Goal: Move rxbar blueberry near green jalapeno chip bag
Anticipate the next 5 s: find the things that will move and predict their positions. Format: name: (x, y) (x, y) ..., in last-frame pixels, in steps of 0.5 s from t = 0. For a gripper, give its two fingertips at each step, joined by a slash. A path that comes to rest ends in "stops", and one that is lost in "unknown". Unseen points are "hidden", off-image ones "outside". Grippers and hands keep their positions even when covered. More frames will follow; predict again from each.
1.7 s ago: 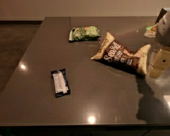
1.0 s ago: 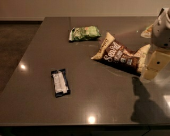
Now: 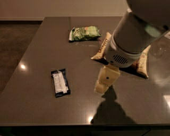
blue rxbar with white label: (61, 83) (61, 83) (61, 83) (61, 83) (61, 83) (61, 83) (60, 83) (59, 83) (58, 83) (61, 80) (65, 77)
robot gripper with yellow fingers: (98, 94)/(107, 50) (83, 92)/(98, 53) (74, 90)/(95, 55) (69, 89)/(96, 58) (67, 88)/(97, 60) (64, 88)/(98, 63) (59, 91)/(96, 68) (54, 92)/(92, 73) (53, 92)/(89, 76) (57, 89)/(82, 78) (61, 86)/(74, 81)

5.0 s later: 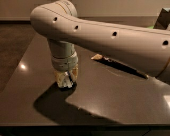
blue rxbar with white label: (65, 77) (62, 74) (58, 62) (58, 55) (59, 51) (64, 45) (68, 37) (69, 32) (73, 30) (78, 30) (82, 33)
robot gripper with yellow fingers: (61, 86)/(74, 81) (58, 83)/(71, 77) (54, 71)/(67, 65) (54, 64)/(67, 58) (55, 59)/(68, 54) (59, 52)/(72, 48) (63, 44)/(75, 41) (65, 38)/(76, 36) (69, 35)/(80, 34) (74, 35)/(85, 33) (77, 37)/(87, 36)

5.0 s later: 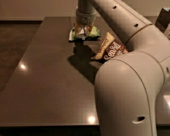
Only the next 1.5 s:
blue rxbar with white label: (82, 33) (83, 34) (82, 38) (82, 42)
robot gripper with yellow fingers: (77, 37)/(87, 36) (78, 38)/(88, 37) (73, 38)/(93, 35) (68, 37)/(97, 33)

